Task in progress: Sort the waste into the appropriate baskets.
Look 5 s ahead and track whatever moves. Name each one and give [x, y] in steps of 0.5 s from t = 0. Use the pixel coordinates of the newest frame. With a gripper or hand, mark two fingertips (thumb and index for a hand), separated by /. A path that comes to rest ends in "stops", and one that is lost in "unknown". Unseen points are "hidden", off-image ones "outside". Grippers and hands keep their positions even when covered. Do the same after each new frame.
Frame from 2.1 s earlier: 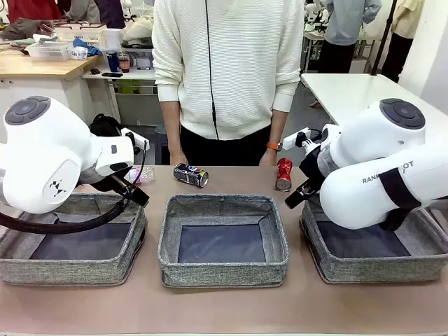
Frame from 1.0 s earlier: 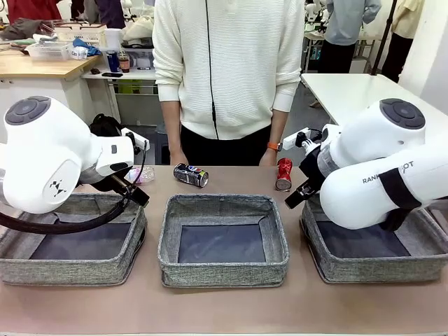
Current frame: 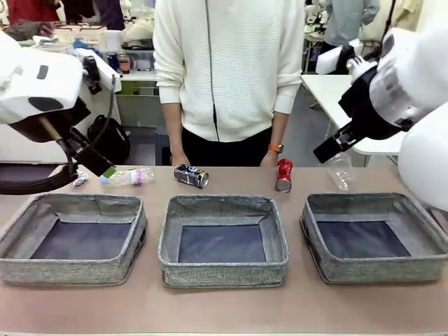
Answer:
hand on the right: [262, 172]/[267, 180] [261, 172]/[266, 180] [261, 172]/[266, 179] [260, 171]/[265, 179] [260, 171]/[265, 179] [259, 171]/[264, 178] [260, 156]/[262, 164] [275, 136]/[279, 145] [303, 136]/[323, 145] [309, 136]/[331, 146] [308, 136]/[330, 146]
robot's left gripper: [107, 174]/[82, 146] [116, 168]/[99, 153] outside/[14, 129] outside outside outside stops
robot's right gripper: [351, 135]/[317, 155] [338, 148]/[307, 154] [383, 116]/[382, 66] outside outside outside outside outside outside outside [440, 134]/[422, 95]

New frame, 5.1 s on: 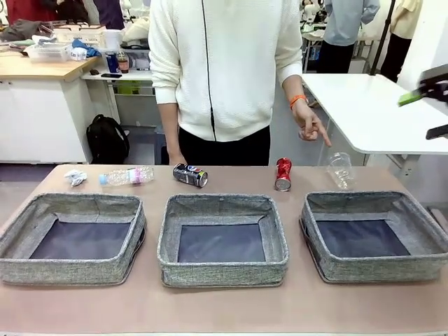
clear plastic cup: [341, 171] [341, 171] [341, 171] [341, 171] [341, 171] [341, 172] [340, 173] [339, 173] [338, 172] [341, 170] [355, 165]
hand on the right: [307, 136]/[330, 146] [309, 136]/[330, 146] [309, 136]/[331, 146] [309, 135]/[330, 146] [307, 135]/[329, 146] [306, 135]/[327, 147] [305, 136]/[327, 148] [305, 136]/[326, 148] [305, 136]/[326, 148] [304, 136]/[325, 148] [299, 137]/[317, 148]
robot's right gripper: [425, 136]/[399, 104] [412, 155]/[373, 148] [412, 154]/[374, 149] [378, 154]/[348, 155] [362, 166]/[335, 167] [355, 174]/[330, 173] [348, 173]/[324, 172] [345, 174]/[324, 173] [338, 174]/[329, 174] [338, 172]/[334, 172] [352, 166]/[349, 166]

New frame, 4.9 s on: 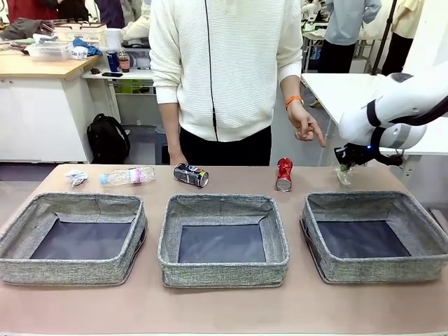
clear plastic cup: [345, 169] [389, 151] [405, 148] [395, 131] [327, 82] [250, 55] [229, 49] stops
hand on the left: [186, 170]/[180, 178] [181, 170]/[175, 177] [170, 170]/[165, 179] [167, 171]/[162, 180] [176, 171]/[170, 180] [191, 171]/[186, 179] [194, 170]/[188, 178] [188, 170]/[181, 179] [182, 171]/[176, 179] stops
hand on the right: [303, 135]/[324, 146] [281, 147]/[289, 155] [260, 166]/[265, 173] [255, 171]/[260, 178] [259, 173]/[263, 180] [269, 172]/[272, 181] [273, 173]/[276, 181] [265, 174]/[268, 182] [260, 172]/[263, 180] [262, 156]/[262, 164] [290, 144]/[305, 156]
robot's right gripper: [344, 170]/[342, 169] [402, 146]/[398, 145] [403, 145]/[399, 144] [403, 142]/[399, 141] [325, 79]/[321, 78] [247, 59]/[242, 58] [233, 56]/[229, 56] stops

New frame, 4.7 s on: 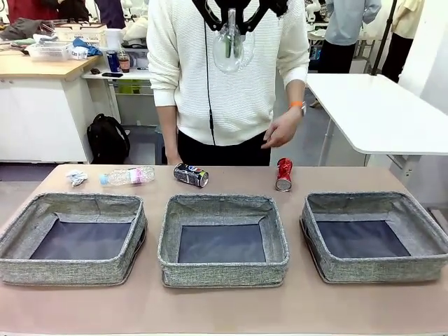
clear plastic cup: [232, 48] [232, 48] [232, 48] [236, 50] [240, 51] [291, 85] [337, 117] [335, 123] [372, 178] [382, 199] [382, 205]
hand on the right: [265, 139]/[262, 147] [307, 148]/[335, 162] [307, 154]/[336, 169] [308, 155]/[337, 170] [309, 155]/[338, 171] [309, 155]/[338, 171] [309, 155]/[338, 171] [308, 155]/[337, 172] [309, 158]/[337, 173] [309, 158]/[337, 174] [306, 158]/[332, 174]
robot's right gripper: [234, 56]/[230, 55] [234, 56]/[230, 55] [234, 56]/[230, 55] [234, 56]/[230, 55] [238, 58]/[234, 58] [302, 101]/[298, 102] [340, 122]/[336, 124] [340, 129]/[336, 131] [369, 178]/[366, 179] [381, 201]/[378, 202] [393, 194]/[361, 198]

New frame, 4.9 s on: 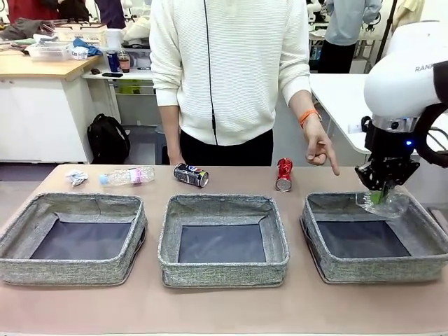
clear plastic cup: [382, 203] [383, 212] [384, 222] [384, 231] stops
hand on the left: [186, 171]/[179, 178] [182, 171]/[175, 179] [178, 171]/[172, 179] [174, 171]/[168, 180] [169, 171]/[164, 180] [170, 170]/[165, 179] [178, 169]/[172, 177] [185, 167]/[178, 174] [175, 155]/[163, 159] [161, 140]/[141, 149] [164, 140]/[138, 151]
hand on the right: [310, 158]/[338, 175] [290, 159]/[309, 172] [269, 159]/[281, 168] [249, 160]/[252, 165] [254, 172]/[259, 180] [251, 173]/[256, 181] [255, 173]/[260, 181] [261, 173]/[266, 181] stops
robot's right gripper: [385, 198]/[370, 200] [388, 196]/[364, 199] [393, 190]/[357, 195] [352, 152]/[319, 133] [348, 131]/[336, 91] [352, 138]/[341, 100] stops

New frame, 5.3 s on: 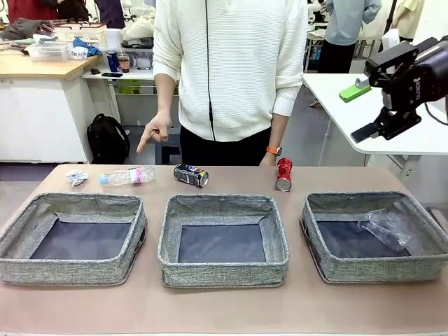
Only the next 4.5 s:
robot's left gripper: outside [71, 108]/[72, 105] [68, 140]/[68, 118] [74, 146]/[80, 127] [103, 162]/[108, 148] [114, 177]/[116, 160] [116, 181]/[118, 165] [118, 187]/[119, 172] [119, 184]/[120, 174] [119, 180]/[120, 177]

